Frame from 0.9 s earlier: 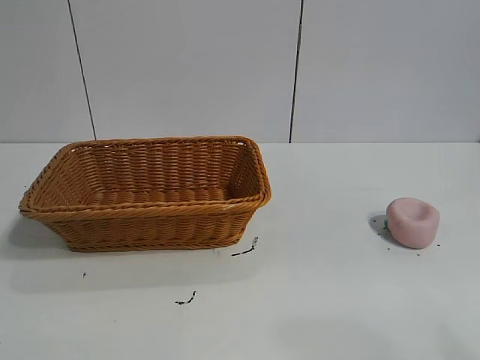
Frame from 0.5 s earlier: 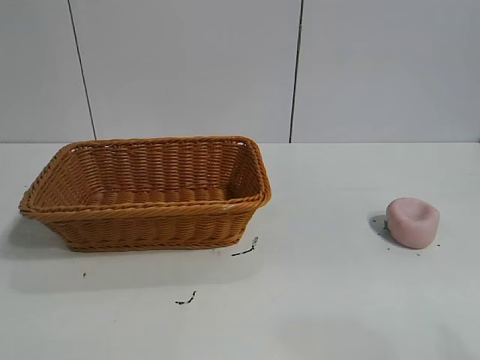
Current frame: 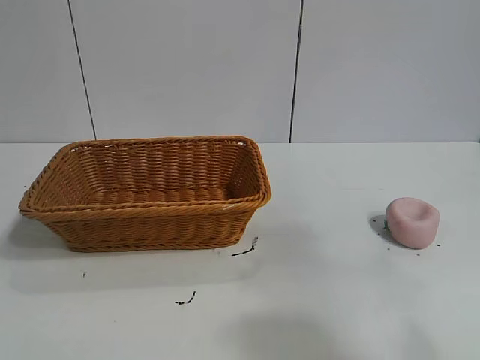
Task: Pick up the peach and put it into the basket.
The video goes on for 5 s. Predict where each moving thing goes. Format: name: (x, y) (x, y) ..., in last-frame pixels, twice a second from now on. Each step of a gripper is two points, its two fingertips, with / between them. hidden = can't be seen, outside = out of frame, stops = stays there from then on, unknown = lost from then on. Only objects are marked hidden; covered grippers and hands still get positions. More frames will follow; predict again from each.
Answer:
pink peach: (413, 223) (413, 223) (413, 223) (413, 223) (413, 223) (414, 223) (414, 182) (379, 69) (276, 66) (201, 138) (177, 177)
black robot gripper: outside outside outside (398, 214)/(464, 217) (388, 220)/(453, 222) (384, 230)/(441, 232) (403, 194)/(432, 181) (369, 81)/(396, 63) (267, 80)/(291, 63) (196, 151)/(215, 137) (151, 174)/(199, 161)

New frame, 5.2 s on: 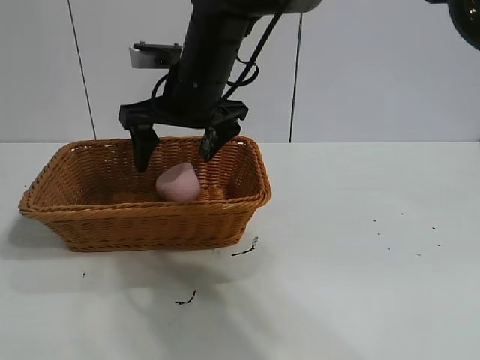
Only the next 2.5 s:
black robot gripper: (141, 172)/(205, 160) (189, 86)/(251, 81) (354, 71)/(414, 72) outside outside outside

